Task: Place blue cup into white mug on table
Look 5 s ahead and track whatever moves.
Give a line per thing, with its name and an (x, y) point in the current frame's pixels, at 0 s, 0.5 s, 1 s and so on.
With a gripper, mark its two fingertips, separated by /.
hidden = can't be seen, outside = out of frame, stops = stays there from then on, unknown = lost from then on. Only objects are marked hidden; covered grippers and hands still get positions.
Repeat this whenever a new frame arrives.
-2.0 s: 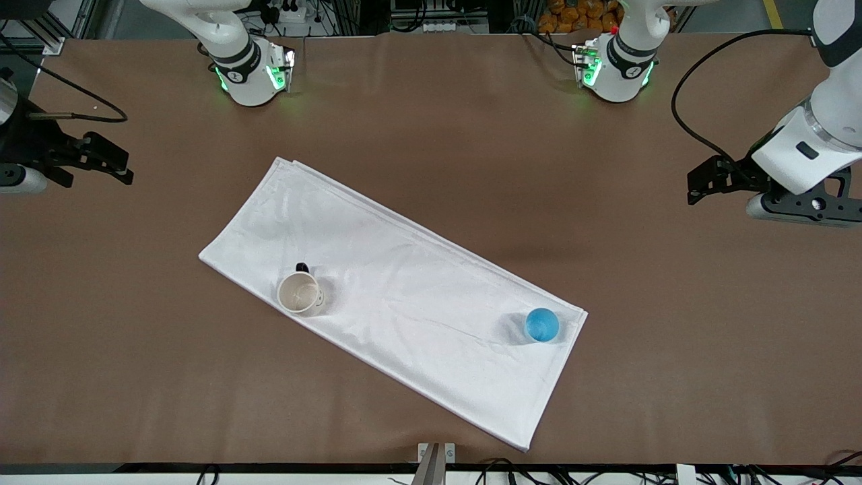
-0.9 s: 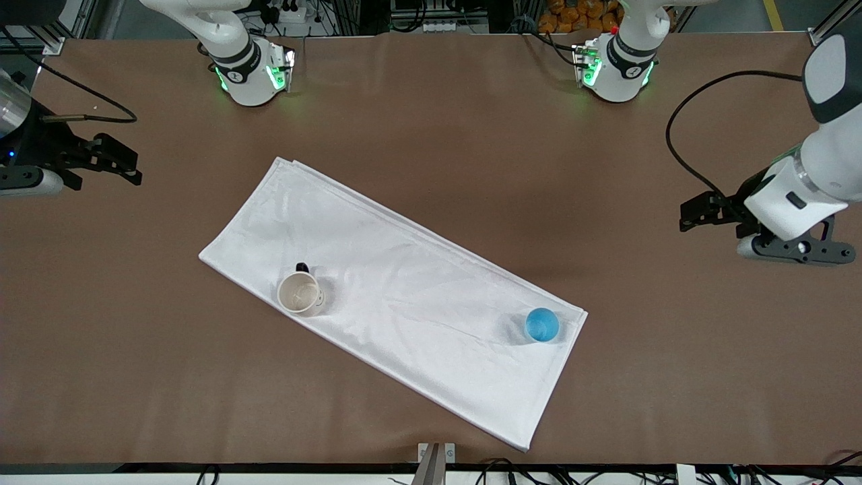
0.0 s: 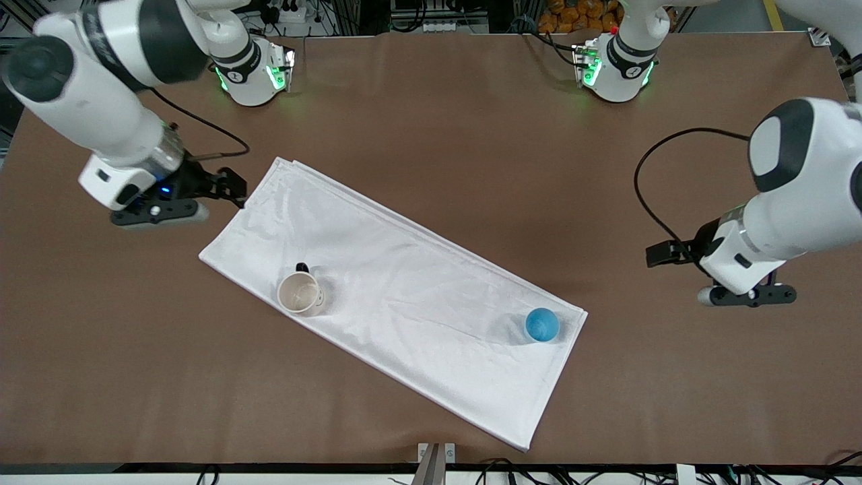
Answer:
white mug: (300, 292) (300, 292) (300, 292) (309, 291) (329, 286) (350, 282) (416, 250) (470, 215) (478, 207) stops
blue cup: (541, 325) (541, 325) (541, 325) (542, 324) (543, 323) (545, 322) (559, 315) (585, 285) (587, 249) (566, 233) (547, 220)
robot's left gripper: (650, 263)/(695, 262) (593, 308)/(633, 300) (552, 324)/(587, 313) (544, 321)/(579, 310) (545, 320)/(572, 312) (554, 318)/(555, 318) (566, 321)/(567, 321) (608, 284)/(610, 284) (601, 250)/(603, 250) (579, 233)/(581, 233) (562, 219)/(563, 219)
robot's right gripper: (193, 211)/(240, 205) (250, 232)/(291, 230) (269, 255)/(307, 255) (287, 264)/(311, 265) (293, 274)/(301, 274) (317, 266)/(325, 267) (418, 222)/(426, 223) (468, 189)/(476, 189) (470, 188)/(477, 188) (473, 169)/(503, 170) (438, 138)/(483, 136)

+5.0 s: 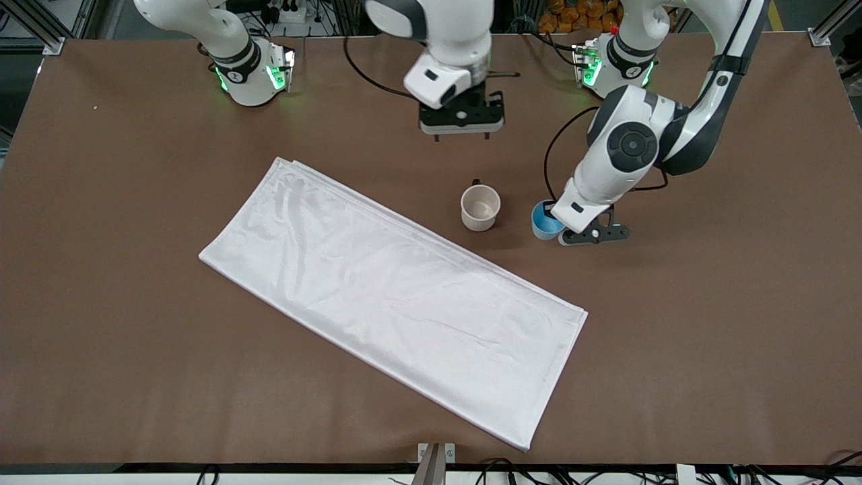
blue cup: (547, 220) (502, 195) (488, 186) (482, 189) (480, 200) stops
robot's left gripper: (562, 219)/(563, 219) (515, 187)/(516, 187) (508, 183)/(509, 183) (498, 179)/(500, 179) (492, 190)/(494, 190) (493, 212)/(512, 209) (590, 271)/(633, 269) (607, 258)/(647, 254) (627, 221)/(669, 222) (677, 214)/(725, 217) (696, 212)/(748, 217)
robot's right gripper: (438, 138)/(483, 136) (317, 128)/(370, 124) (179, 150)/(235, 148) (119, 173)/(174, 172) (111, 184)/(164, 183) (111, 186)/(164, 184) (111, 188)/(165, 187) (103, 186)/(157, 184) (95, 178)/(151, 176) (90, 172)/(147, 171) (90, 172)/(147, 171)

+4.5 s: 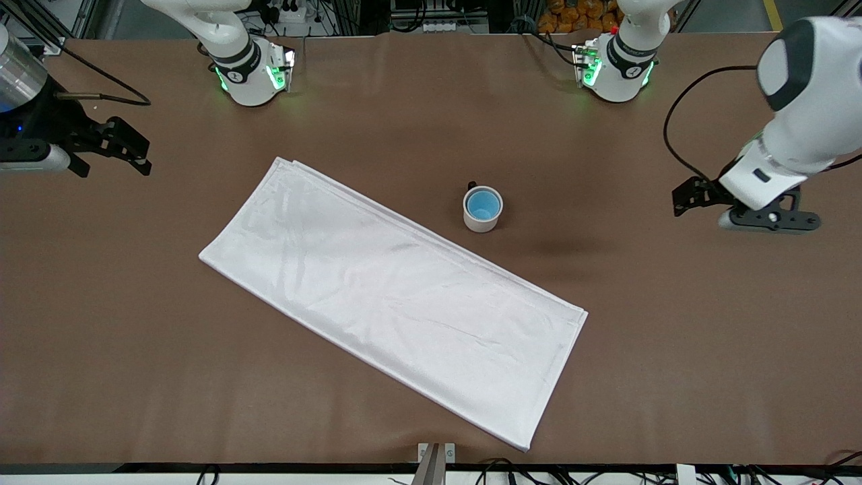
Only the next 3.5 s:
robot's left gripper: (677, 214)/(725, 217) (696, 212)/(748, 217) (694, 200)/(750, 208) (712, 200)/(771, 207) (712, 200)/(772, 208) (711, 200)/(771, 208) (712, 198)/(772, 206) (718, 196)/(778, 203)

